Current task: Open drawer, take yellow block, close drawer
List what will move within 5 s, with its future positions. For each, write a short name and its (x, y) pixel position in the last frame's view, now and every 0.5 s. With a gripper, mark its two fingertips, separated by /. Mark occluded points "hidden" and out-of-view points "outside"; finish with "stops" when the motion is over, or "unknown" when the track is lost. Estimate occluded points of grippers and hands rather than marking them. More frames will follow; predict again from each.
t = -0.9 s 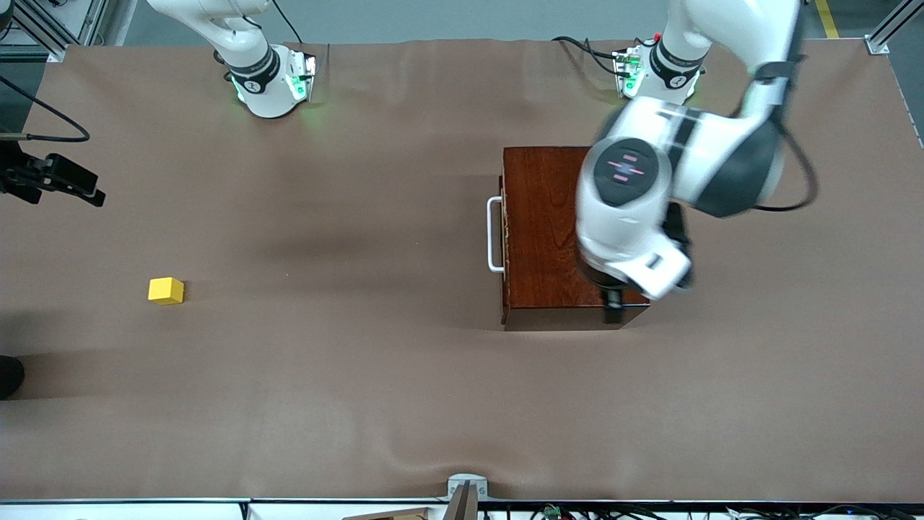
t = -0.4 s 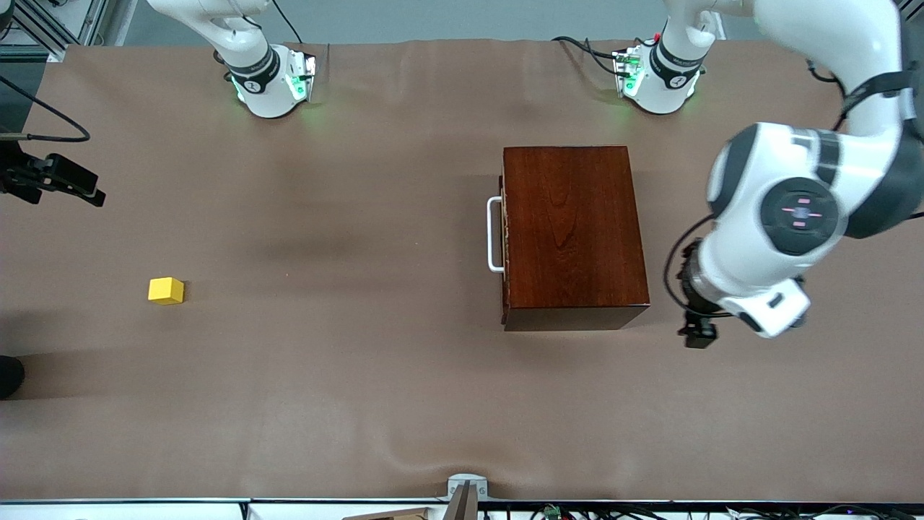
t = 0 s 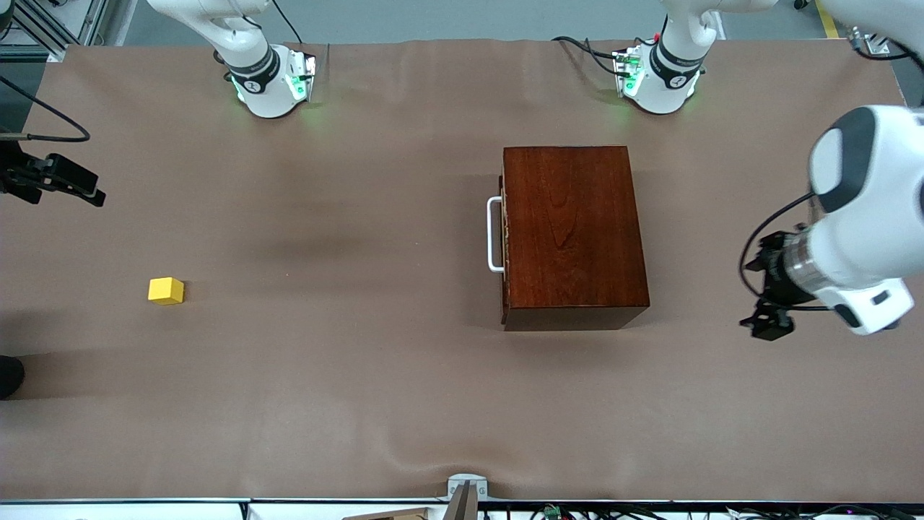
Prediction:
robot's left gripper: (746, 324)/(750, 272) (753, 295)/(770, 247) (747, 265)/(780, 228) (746, 251)/(793, 229) (764, 229)/(818, 215) (762, 210)/(820, 204) (767, 208)/(826, 205) (781, 191)/(844, 188) (785, 179)/(849, 176) stops

